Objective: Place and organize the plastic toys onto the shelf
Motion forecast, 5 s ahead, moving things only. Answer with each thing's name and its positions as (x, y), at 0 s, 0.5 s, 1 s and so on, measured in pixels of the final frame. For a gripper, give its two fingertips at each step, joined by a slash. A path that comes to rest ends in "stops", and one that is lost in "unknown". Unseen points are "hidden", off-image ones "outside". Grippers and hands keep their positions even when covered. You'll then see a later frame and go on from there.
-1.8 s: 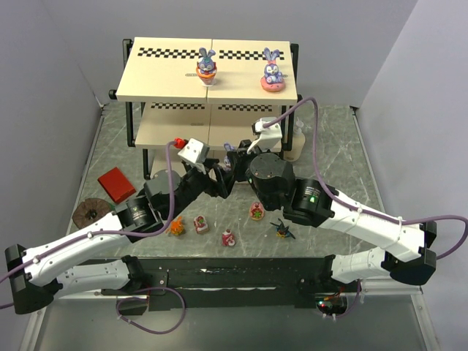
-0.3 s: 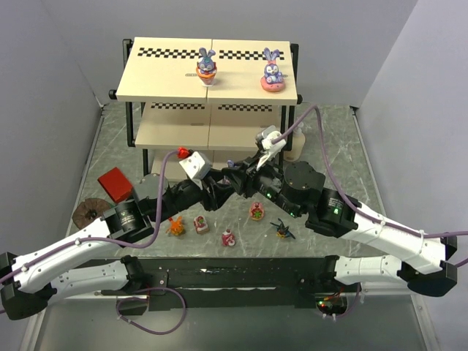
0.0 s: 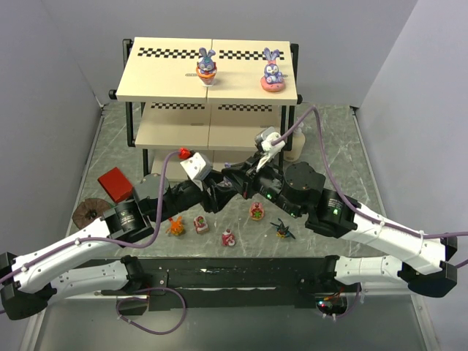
purple bunny figurine with red ball: (227, 175) (227, 172) (227, 171) (223, 168) (193, 126) (151, 77) (132, 59) (137, 64) (138, 67) (138, 73) (138, 75)
robot's left gripper: (230, 176)/(240, 189) (227, 171)/(238, 182) (231, 173)/(239, 180) (228, 170)/(236, 177) (195, 129)/(207, 131) (146, 76)/(160, 75) (124, 58)/(137, 57) (133, 65)/(146, 65) (137, 69)/(150, 69) (135, 75)/(147, 75) (134, 75)/(149, 76)
robot's right gripper: (223, 169)/(225, 168) (223, 165)/(226, 164) (223, 166)/(226, 164) (216, 165)/(239, 155) (239, 168)/(264, 159) (247, 181)/(271, 173) (246, 185)/(271, 176) (241, 189)/(265, 180) stops

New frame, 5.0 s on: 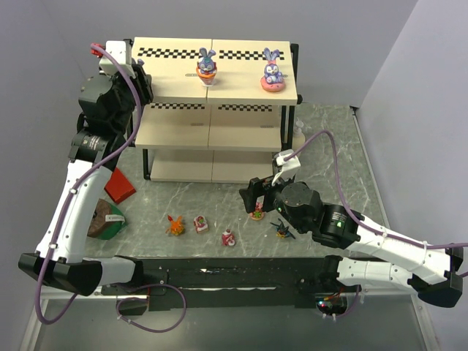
strawberry cake slice toy: (201, 224) (201, 224) (201, 224) (201, 224) (201, 224) (201, 224) hidden (202, 223) (221, 203) (226, 216) (228, 217)
robot's left gripper: (134, 75)/(149, 76) (129, 75)/(154, 76) (117, 73)/(151, 74) (93, 110)/(128, 107) (140, 179)/(164, 176) (148, 186)/(170, 180) (137, 173)/(162, 169) (141, 173)/(166, 170) (178, 179)/(196, 187) (210, 198)/(226, 214) (225, 211)/(240, 229)
robot's right gripper: (241, 189)/(265, 181) (241, 189)/(265, 181) (246, 186)/(270, 182) (247, 190)/(271, 185) (225, 228)/(245, 217) (196, 230)/(213, 216) (194, 223)/(202, 217) (198, 218)/(200, 217) (223, 196)/(226, 194) (229, 214)/(233, 211) (232, 217)/(236, 214)

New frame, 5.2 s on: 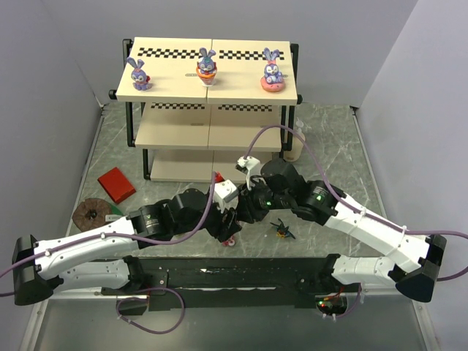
strawberry cake slice toy: (229, 218) (229, 218) (229, 219) (230, 219) hidden hidden hidden hidden hidden hidden (184, 164)
robot's left gripper: (229, 213)/(240, 226) (227, 210)/(242, 227) (227, 209)/(242, 229) (230, 216)/(239, 228) (221, 208)/(233, 217) (190, 193)/(205, 195) (172, 178)/(186, 175) (170, 172)/(183, 168) (174, 169)/(186, 164) (177, 167)/(189, 163) (175, 168)/(191, 163)
robot's right gripper: (233, 217)/(236, 214) (234, 217)/(237, 214) (234, 217)/(237, 214) (234, 216)/(237, 213) (233, 208)/(253, 197) (243, 196)/(266, 188) (251, 199)/(274, 192) (254, 198)/(277, 191) (255, 198)/(279, 192) stops

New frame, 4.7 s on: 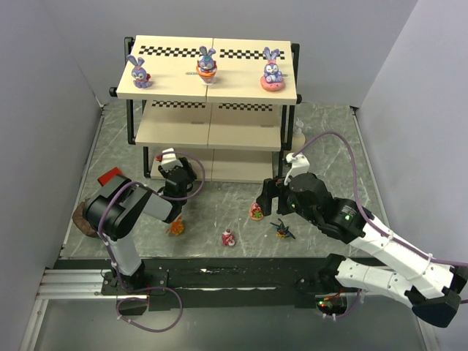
robot's left gripper: (177, 167)/(189, 163) (174, 168)/(192, 162) (172, 166)/(191, 160) (176, 165)/(184, 162) (169, 165)/(187, 159) (180, 169)/(182, 168) (183, 175)/(183, 175) (180, 172)/(180, 172) (175, 169)/(175, 169) (172, 171)/(177, 167) (169, 170)/(180, 163)

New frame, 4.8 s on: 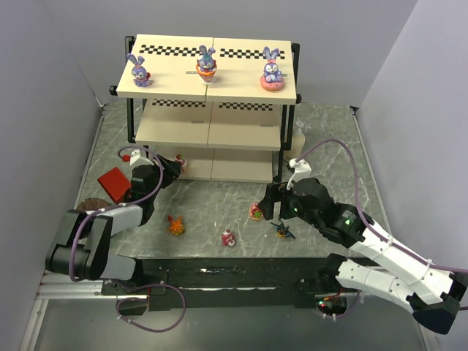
robot's left gripper: (168, 171)/(180, 163) (168, 166)/(180, 158) (170, 167)/(184, 160) (171, 165)/(183, 159) (170, 163)/(180, 158) (167, 164)/(177, 158) (163, 165)/(173, 159) (160, 167)/(174, 157) (157, 166)/(173, 154) (152, 176)/(168, 164) (149, 179)/(165, 168)
robot's right gripper: (259, 204)/(282, 199) (259, 204)/(282, 199) (259, 204)/(282, 199) (260, 203)/(283, 199) (260, 203)/(282, 199) (260, 204)/(283, 199) (260, 204)/(283, 199) (260, 205)/(283, 200) (255, 210)/(277, 204) (229, 234)/(244, 218) (222, 246)/(234, 230)

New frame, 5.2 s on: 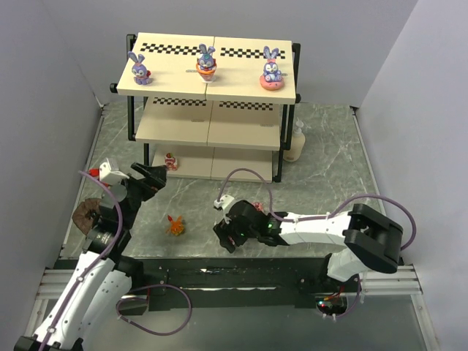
robot's left gripper: (148, 178)/(164, 166) (140, 171)/(158, 161) (132, 178)/(152, 168) (134, 181)/(154, 171) stops
robot's right gripper: (221, 244)/(233, 230) (221, 235)/(229, 228) (209, 214)/(218, 209) (209, 182)/(218, 179) (208, 174)/(218, 172) (208, 166)/(217, 165) (208, 165)/(218, 164) (208, 166)/(218, 166) (208, 167)/(218, 167) (208, 166)/(218, 167) (211, 175)/(221, 175)

